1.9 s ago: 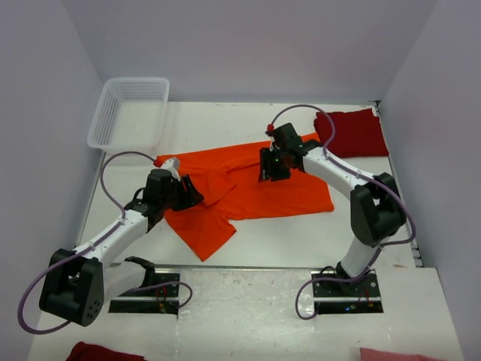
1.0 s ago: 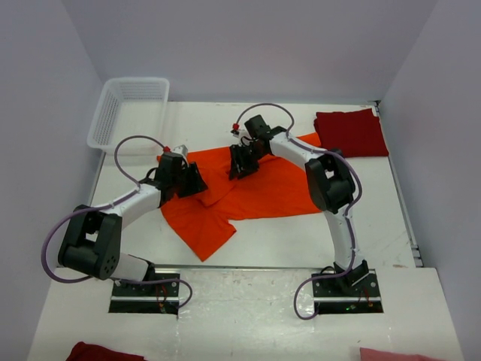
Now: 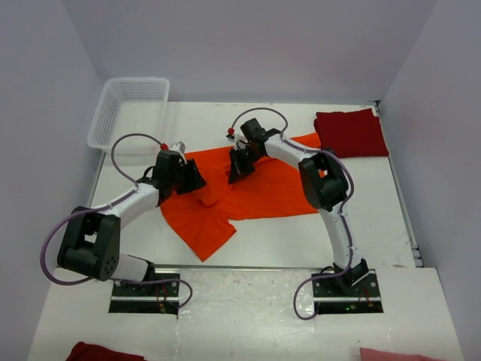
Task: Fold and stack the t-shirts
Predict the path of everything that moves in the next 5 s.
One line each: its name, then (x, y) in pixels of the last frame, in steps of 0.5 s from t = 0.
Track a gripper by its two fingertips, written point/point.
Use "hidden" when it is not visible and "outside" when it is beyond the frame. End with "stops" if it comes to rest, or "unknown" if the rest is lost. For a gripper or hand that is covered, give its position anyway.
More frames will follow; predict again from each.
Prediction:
robot's left gripper: (194, 186)/(205, 183) (193, 189)/(203, 186) (193, 187)/(204, 183) (186, 195)/(196, 192) (180, 186)/(191, 182) (179, 175)/(187, 172) (171, 175)/(179, 171) (168, 173)/(178, 168) (175, 156)/(186, 152) (175, 176)/(186, 172) (183, 184)/(193, 180)
robot's right gripper: (230, 183)/(230, 183) (231, 185)/(231, 185) (236, 182)/(236, 182) (239, 185)/(241, 184) (252, 172)/(257, 171) (280, 165)/(280, 165) (283, 159)/(283, 159) (293, 175)/(301, 176) (317, 196)/(325, 201) (316, 193)/(324, 198) (307, 146)/(313, 149)

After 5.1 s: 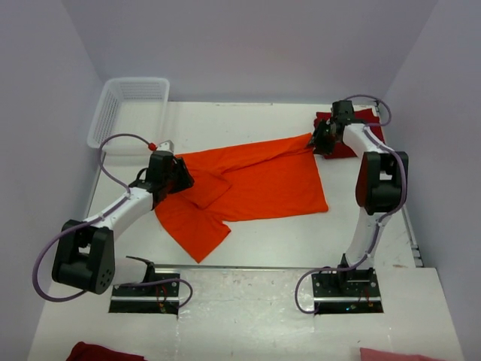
robot's left gripper: (183, 184)/(193, 180) (179, 187)/(188, 184) (177, 188)/(186, 185) (178, 191)/(187, 188) (179, 192)/(188, 188) (181, 198)/(190, 195) (197, 219)/(207, 217) (191, 245)/(204, 243) (192, 254)/(205, 253) (195, 259)/(207, 258) (200, 259)/(202, 259)
robot's right gripper: (307, 148)/(313, 152) (316, 171)/(324, 176) (320, 197)/(327, 203) (323, 202)/(329, 207) (322, 207)/(326, 210) (323, 208)/(323, 208) (321, 206)/(321, 206) (320, 203)/(320, 203) stops

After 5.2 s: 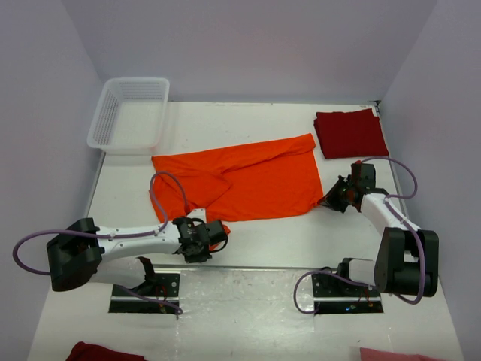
orange t-shirt: (234, 189) (233, 189) (236, 191) (238, 194) (242, 183) (240, 179) stops
robot's left gripper: (201, 259)/(201, 259) (202, 258)/(202, 258) (191, 248)/(191, 248) (190, 239)/(190, 239) (188, 182)/(188, 182) (189, 162)/(189, 162) (187, 155)/(187, 155) (186, 153)/(191, 152) (165, 154)/(185, 151) (162, 193)/(179, 187) (162, 197)/(175, 191)
robot's right gripper: (319, 202)/(319, 202) (313, 202)/(313, 202) (325, 204)/(325, 204) (329, 205)/(329, 205) (326, 184)/(326, 184) (318, 169)/(318, 169) (320, 162)/(320, 162) (316, 157)/(316, 157) (312, 154)/(317, 156) (294, 151)/(300, 152) (293, 158)/(298, 159)

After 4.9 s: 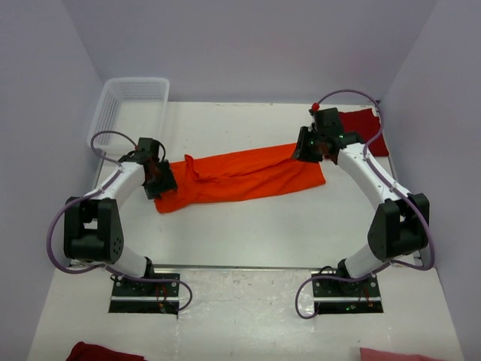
robot's left gripper: (162, 197)/(176, 191) (166, 198)/(173, 195) (166, 195)/(166, 195) (164, 189)/(164, 189) (165, 180)/(165, 180) (151, 181)/(164, 176) (193, 166)/(193, 166) (225, 178)/(225, 178) (223, 190)/(223, 190) (223, 190)/(223, 190) (219, 197)/(219, 197)
robot's right gripper: (293, 157)/(298, 158) (293, 158)/(298, 159) (292, 159)/(298, 160) (257, 156)/(263, 156) (234, 156)/(240, 155) (238, 161)/(245, 160) (256, 149)/(264, 149) (283, 155)/(291, 155) (283, 169)/(287, 169) (284, 185)/(284, 185) (283, 191)/(283, 191)

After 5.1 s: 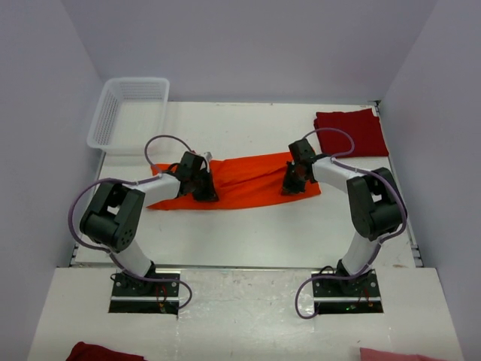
orange t-shirt: (235, 183) (237, 195) (236, 203) stops
robot's left gripper: (218, 199)/(218, 199) (212, 212)/(212, 212) (211, 224)/(211, 224) (204, 188)/(206, 188) (168, 169)/(169, 169) (178, 189)/(181, 188) (185, 205)/(190, 203) (188, 204)/(192, 203) (193, 200)/(193, 200) (202, 185)/(202, 185) (220, 184)/(220, 184)
robot's right gripper: (283, 193)/(283, 193) (286, 212)/(286, 212) (292, 223)/(292, 223) (266, 194)/(272, 194) (213, 188)/(221, 186) (226, 187)/(234, 185) (268, 157)/(277, 156) (275, 170)/(284, 169) (277, 170)/(286, 170) (281, 174)/(290, 174) (286, 176)/(294, 176)

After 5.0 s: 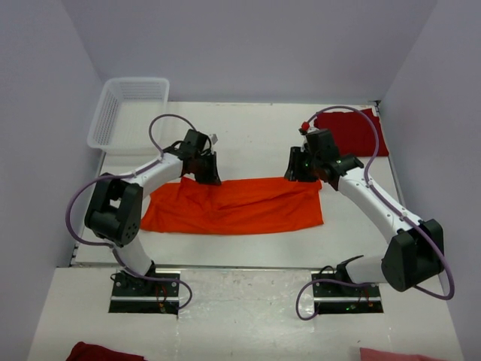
orange t-shirt: (234, 206) (234, 206) (234, 206) (234, 206) (234, 206) (234, 206) (234, 206) (234, 206) (234, 206) (242, 202) (247, 199)
robot's left gripper: (220, 184)/(220, 184) (202, 178)/(207, 178) (204, 187)/(208, 187) (207, 196)/(207, 196) (217, 186)/(217, 186) (204, 183)/(218, 184) (196, 182)/(196, 182) (196, 205)/(196, 205) (205, 198)/(205, 198) (212, 188)/(212, 188) (229, 165)/(229, 165)
robot's right gripper: (286, 176)/(294, 176) (284, 178)/(293, 178) (285, 176)/(294, 176) (285, 176)/(294, 176) (284, 178)/(292, 178) (283, 180)/(292, 180) (289, 185)/(289, 185) (281, 205)/(281, 205) (275, 212)/(275, 212) (273, 217)/(273, 217) (260, 224)/(260, 224)

